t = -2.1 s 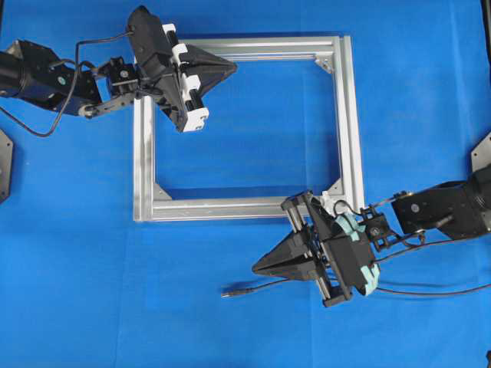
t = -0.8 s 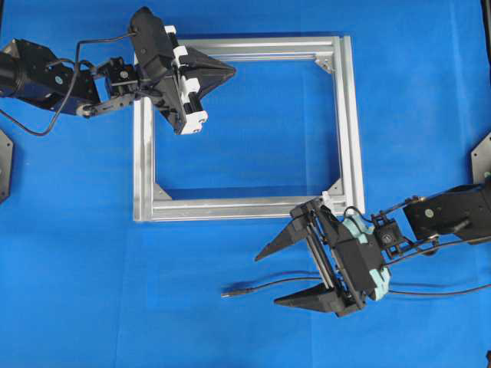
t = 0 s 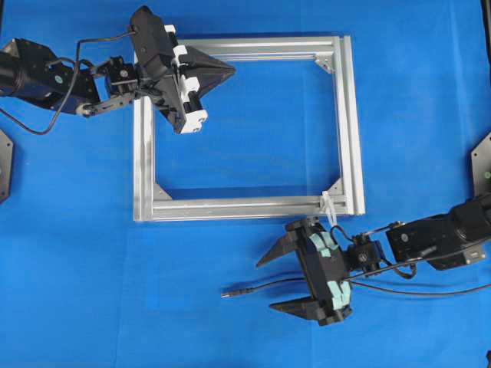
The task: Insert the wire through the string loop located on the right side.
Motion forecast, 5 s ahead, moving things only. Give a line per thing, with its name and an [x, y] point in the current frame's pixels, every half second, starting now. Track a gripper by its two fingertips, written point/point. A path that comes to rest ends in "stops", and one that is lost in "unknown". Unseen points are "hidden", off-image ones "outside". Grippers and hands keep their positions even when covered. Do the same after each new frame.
black wire with plug: [355, 284] [355, 284] [355, 283] [354, 282] [355, 283] [355, 283] [356, 283] [356, 283] [357, 282] [364, 277] [383, 263]
robot's right gripper: [263, 313]/[251, 264] [263, 310]/[251, 264] [262, 309]/[252, 265] [257, 288]/[256, 286] [257, 288]/[257, 287] [263, 291]/[263, 290] [264, 292]/[264, 290] [264, 292]/[264, 290] [264, 292]/[264, 290] [265, 291]/[264, 290] [315, 271]/[314, 270]

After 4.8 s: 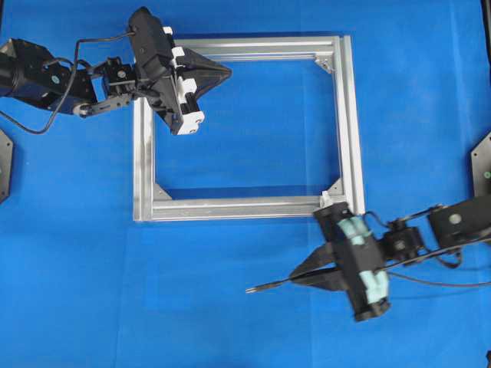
black wire with plug: [367, 274] [401, 249] [415, 239] [415, 216] [415, 206] [415, 204] [413, 205] [405, 206] [400, 208] [398, 210] [395, 212]
robot's left gripper: [224, 75]/[225, 78] [222, 74]/[223, 77] [222, 75]/[223, 78] [222, 75]/[223, 78] [222, 76]/[223, 79] [222, 76]/[223, 79] [222, 76]/[223, 79] [222, 76]/[224, 79] [222, 77]/[223, 80] [223, 87]/[224, 90] [228, 190]/[228, 194]
robot's right gripper: [285, 283]/[285, 281] [358, 255]/[358, 253] [385, 245]/[384, 244] [379, 223]/[379, 222] [379, 207]/[379, 206] [379, 206]/[379, 205] [379, 206]/[379, 205] [369, 205]/[369, 204] [333, 209]/[333, 208] stops

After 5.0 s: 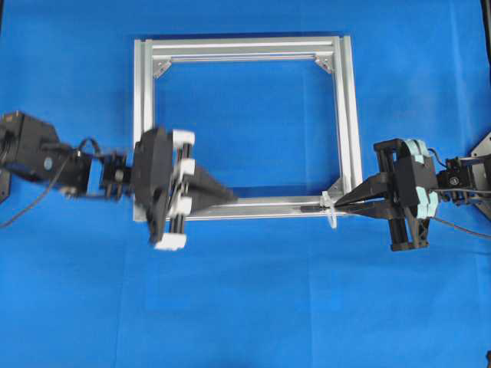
black wire with plug: [395, 212] [395, 212] [394, 212] [394, 212] [394, 212] [394, 212] [394, 212] [394, 212] [394, 214] [393, 214] [384, 213]
robot's left gripper: [228, 196]/[227, 200] [229, 226]/[228, 230] [293, 215]/[292, 219] [313, 214]/[313, 218] [314, 189]/[313, 242] [306, 194]/[305, 244] [307, 194]/[305, 243] [306, 195]/[305, 242] [306, 214]/[306, 222] [306, 215]/[306, 223] [289, 212]/[289, 220]
robot's right gripper: [332, 209]/[332, 208] [332, 209]/[332, 208] [332, 209]/[332, 208] [332, 209]/[332, 208] [332, 209]/[332, 208] [332, 209]/[332, 208] [332, 209]/[332, 208] [332, 209]/[332, 208] [332, 211]/[332, 210] [334, 235]/[329, 187] [335, 238]/[329, 185]

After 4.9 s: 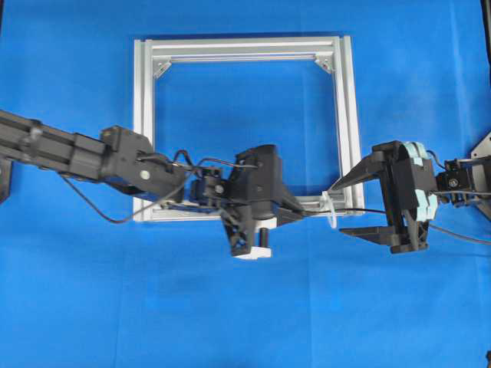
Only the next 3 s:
black wire with plug: [388, 213] [359, 215] [330, 216] [307, 218] [312, 216] [317, 213] [321, 211]
robot's left gripper: [297, 214]/[297, 221] [227, 204]/[227, 212] [158, 199]/[157, 206] [125, 200]/[124, 207] [123, 200]/[122, 210] [123, 182]/[117, 230] [135, 179]/[127, 230]
robot's right gripper: [334, 237]/[329, 185] [335, 238]/[330, 185] [336, 238]/[331, 186] [336, 238]/[331, 185] [336, 238]/[331, 186] [338, 238]/[332, 185] [346, 235]/[339, 179]

